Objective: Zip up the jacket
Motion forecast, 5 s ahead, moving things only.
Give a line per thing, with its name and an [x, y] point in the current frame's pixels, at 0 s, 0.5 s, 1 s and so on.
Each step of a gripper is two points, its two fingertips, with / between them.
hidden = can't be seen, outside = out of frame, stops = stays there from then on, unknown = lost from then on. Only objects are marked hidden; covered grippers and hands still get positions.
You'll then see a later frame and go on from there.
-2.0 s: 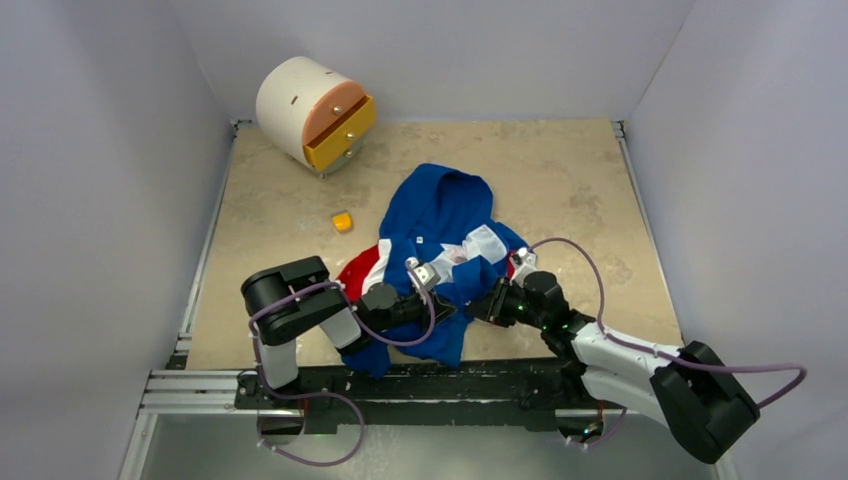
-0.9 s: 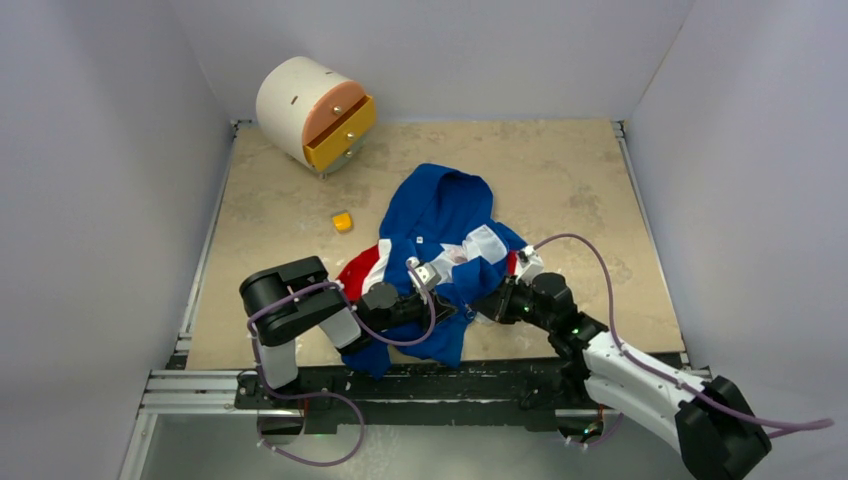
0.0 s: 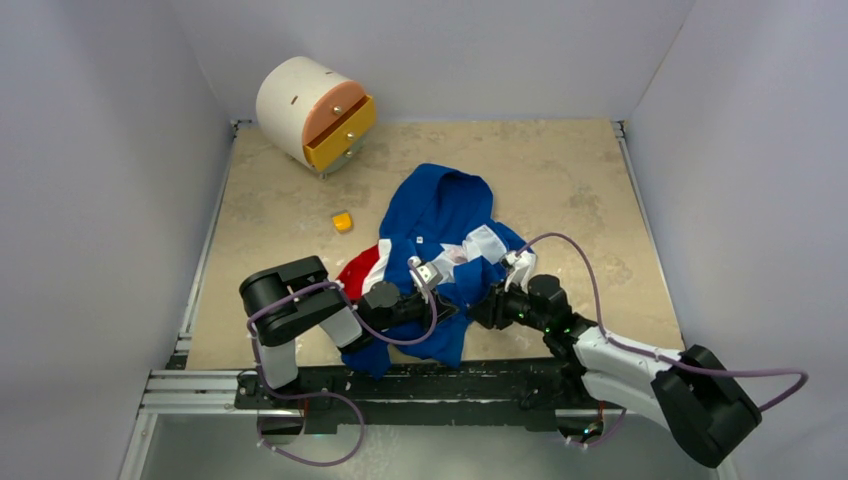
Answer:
robot's right gripper: [467, 311]/[472, 308] [468, 315]/[470, 314] [469, 312]/[469, 312] [468, 312]/[468, 312] [462, 301]/[462, 301] [462, 293]/[462, 293] [459, 290]/[460, 290] stops

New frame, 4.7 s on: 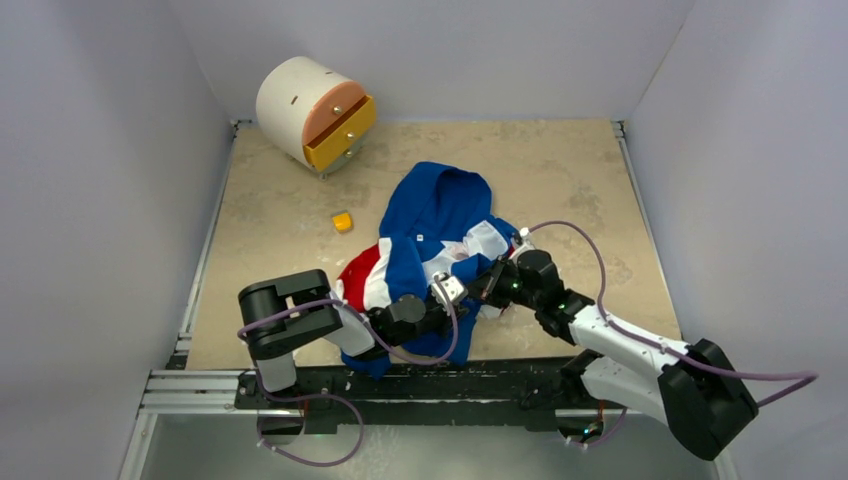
robot's left gripper: [470, 312]/[471, 313] [468, 314]/[469, 316] [467, 314]/[468, 315] [471, 306]/[472, 307] [473, 303]/[474, 304] [472, 310]/[473, 312] [462, 314]/[463, 316] [442, 335]/[443, 336] [439, 336]/[440, 338] [435, 336]/[435, 337] [435, 328]/[436, 330]
robot's right gripper: [462, 287]/[462, 287] [454, 284]/[457, 286] [454, 285]/[454, 286] [457, 273]/[457, 273] [463, 271]/[463, 271] [465, 279]/[465, 279] [464, 281]/[464, 281] [464, 270]/[464, 270] [466, 276]/[473, 269] [474, 285]/[475, 276] [457, 309]/[457, 305]

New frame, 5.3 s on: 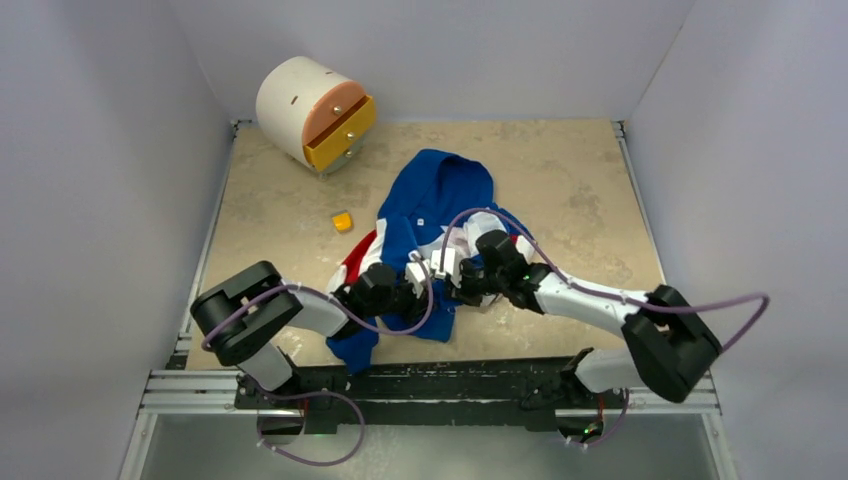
blue, red and white hooded jacket: [427, 255] [425, 242] [425, 241] [424, 240] stops
robot's left gripper: [435, 304]/[436, 305] [415, 267]/[416, 268] [416, 269]/[417, 270] [417, 270]/[418, 271] [418, 270]/[419, 272] [418, 270]/[419, 272] [419, 271]/[420, 272] stops
robot's right gripper: [443, 297]/[444, 293] [433, 245]/[434, 241] [450, 221]/[453, 214] [448, 291]/[447, 282] [437, 282]/[434, 272] [432, 275]/[431, 273] [431, 269]/[431, 269] [427, 264]/[427, 264] [425, 264]/[425, 264] [425, 264]/[425, 264] [425, 257]/[425, 257]

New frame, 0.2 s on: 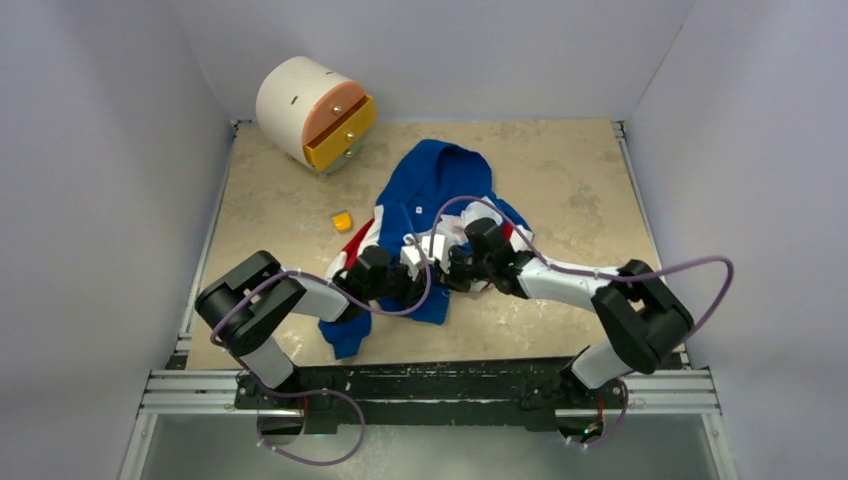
robot's left gripper: [430, 287]/[431, 288] [415, 267]/[416, 268] [416, 269]/[417, 271] [417, 270]/[418, 272] [418, 271]/[419, 272] [419, 271]/[419, 272] [419, 271]/[420, 273] [420, 272]/[420, 273] [421, 272]/[421, 273] [421, 272]/[421, 273] [427, 276]/[427, 277]
robot's right gripper: [433, 283]/[434, 279] [443, 231]/[445, 226] [449, 229]/[451, 219] [443, 294]/[440, 284] [434, 278]/[431, 270] [431, 274]/[431, 274] [429, 265]/[429, 265] [426, 264]/[426, 264] [425, 266]/[425, 265] [424, 262]/[424, 262] [425, 256]/[425, 256]

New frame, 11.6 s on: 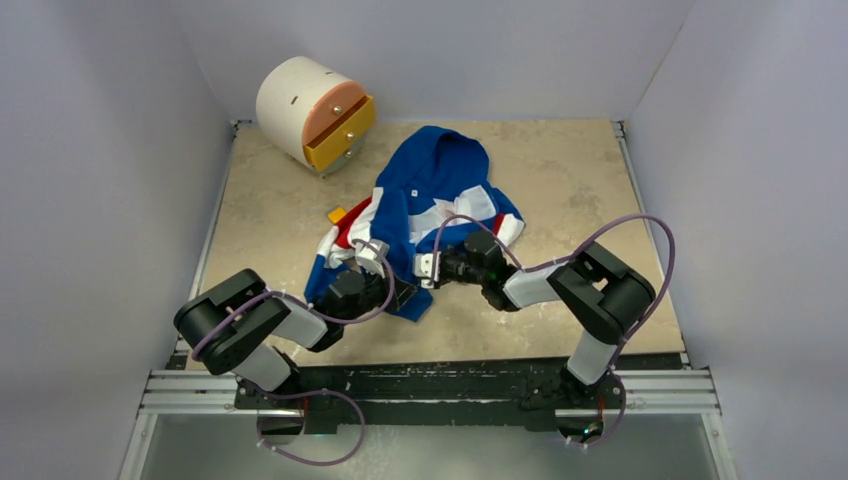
robot's left gripper: [417, 291]/[418, 292] [416, 285]/[417, 285] [427, 289]/[428, 290] [426, 335]/[427, 336] [419, 327]/[420, 328] [399, 307]/[400, 307] stops
robot's right gripper: [413, 257]/[413, 257] [412, 247]/[412, 247] [432, 254]/[432, 254] [465, 276]/[465, 276] [459, 281]/[459, 279] [446, 283]/[447, 277] [424, 305]/[424, 302] [414, 310]/[414, 306] [411, 318]/[413, 305] [409, 312]/[412, 299] [405, 315]/[408, 298]

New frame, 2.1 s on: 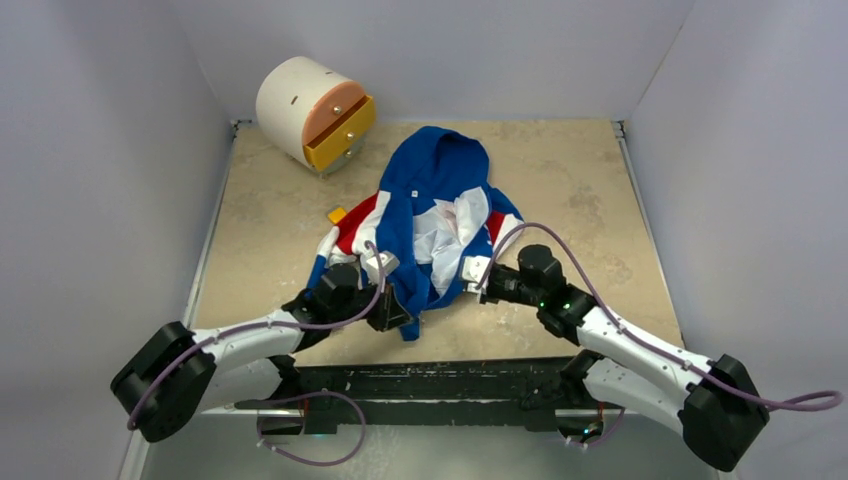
robot's left gripper: [412, 318]/[413, 319] [398, 306]/[399, 307] [399, 308]/[400, 309] [399, 308]/[400, 308] [399, 308]/[400, 309] [399, 310]/[400, 310] [400, 310]/[401, 310] [400, 309]/[401, 310] [401, 306]/[402, 307] [399, 308]/[400, 309] [393, 297]/[396, 299]
robot's right gripper: [455, 279]/[456, 277] [438, 286]/[438, 281] [418, 307]/[418, 304] [414, 313]/[414, 307] [411, 317]/[413, 304] [408, 310]/[411, 297] [401, 317]/[405, 299] [408, 299]/[408, 299] [415, 297]/[415, 297] [411, 309]/[411, 309] [409, 307]/[409, 307]

